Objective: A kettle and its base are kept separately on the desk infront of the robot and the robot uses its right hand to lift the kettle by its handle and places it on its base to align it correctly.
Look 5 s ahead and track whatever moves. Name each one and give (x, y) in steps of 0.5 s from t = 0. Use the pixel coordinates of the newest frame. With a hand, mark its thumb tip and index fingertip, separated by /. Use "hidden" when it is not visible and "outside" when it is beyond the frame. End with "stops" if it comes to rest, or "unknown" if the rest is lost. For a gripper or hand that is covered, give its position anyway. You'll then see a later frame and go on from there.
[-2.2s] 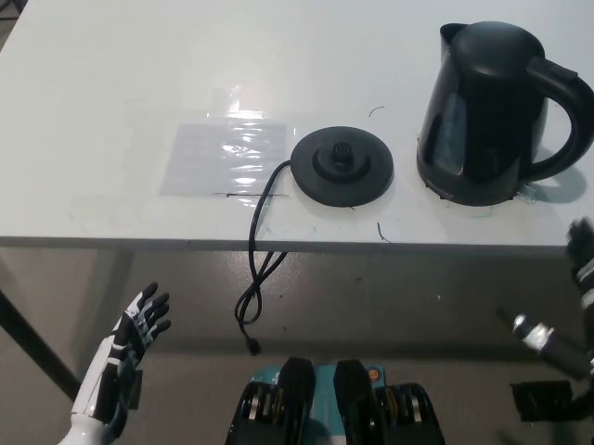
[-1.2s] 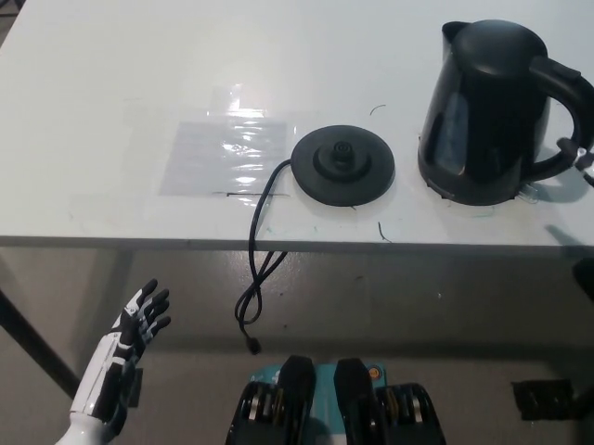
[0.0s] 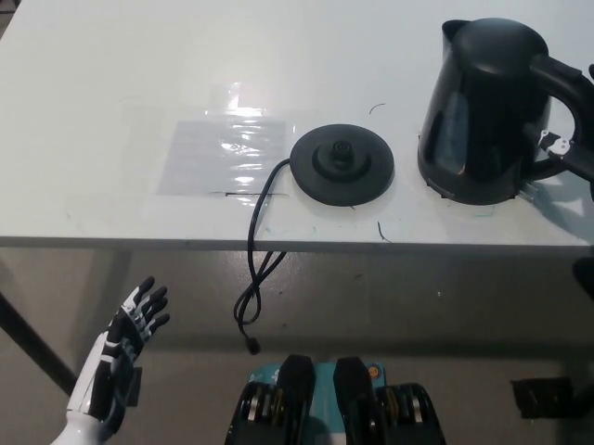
black electric kettle: (493, 115) (493, 113) (499, 111) (501, 110) (506, 73) (485, 22) (415, 32) (365, 45) (360, 61) (355, 72) (344, 80)
left robot hand: (138, 345)/(152, 278) (137, 343)/(150, 277) (135, 339)/(148, 273) (135, 338)/(148, 272) (135, 338)/(148, 272) (135, 339)/(148, 272) (135, 339)/(149, 273) (136, 338)/(150, 271) (136, 336)/(150, 269) (136, 334)/(150, 267) (137, 331)/(151, 264)
right robot hand: (525, 129)/(592, 67) (539, 114)/(568, 65) (560, 97)/(568, 63) (562, 95)/(571, 61) (578, 45)/(583, 25) (563, 0)/(571, 0) (476, 0)/(491, 0) (411, 4)/(428, 0) (399, 19)/(423, 0) (396, 30)/(418, 4) (389, 48)/(415, 15)

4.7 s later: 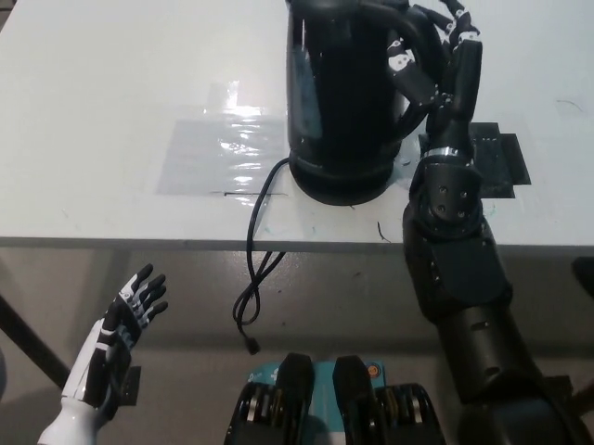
black electric kettle: (351, 76) (340, 83) (358, 84) (371, 84) (364, 86) (352, 88) (346, 88) (343, 99) (343, 103) stops
left robot hand: (136, 333)/(150, 266) (137, 330)/(151, 263) (136, 327)/(150, 260) (135, 323)/(149, 256) (134, 320)/(148, 253) (134, 316)/(148, 248) (133, 310)/(148, 242) stops
right robot hand: (394, 33)/(414, 7) (385, 57)/(416, 20) (408, 63)/(434, 27) (424, 66)/(447, 31) (418, 67)/(441, 32) (405, 68)/(427, 34) (400, 68)/(421, 33) (386, 79)/(406, 41) (363, 108)/(428, 35) (361, 123)/(429, 34) (378, 124)/(445, 31)

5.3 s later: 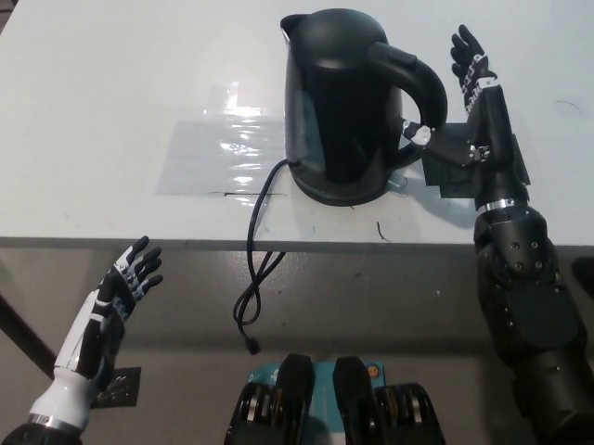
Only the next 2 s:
right robot hand: (394, 121)/(462, 26) (404, 98)/(486, 3) (448, 99)/(544, 0) (492, 185)/(588, 70) (501, 276)/(590, 174)

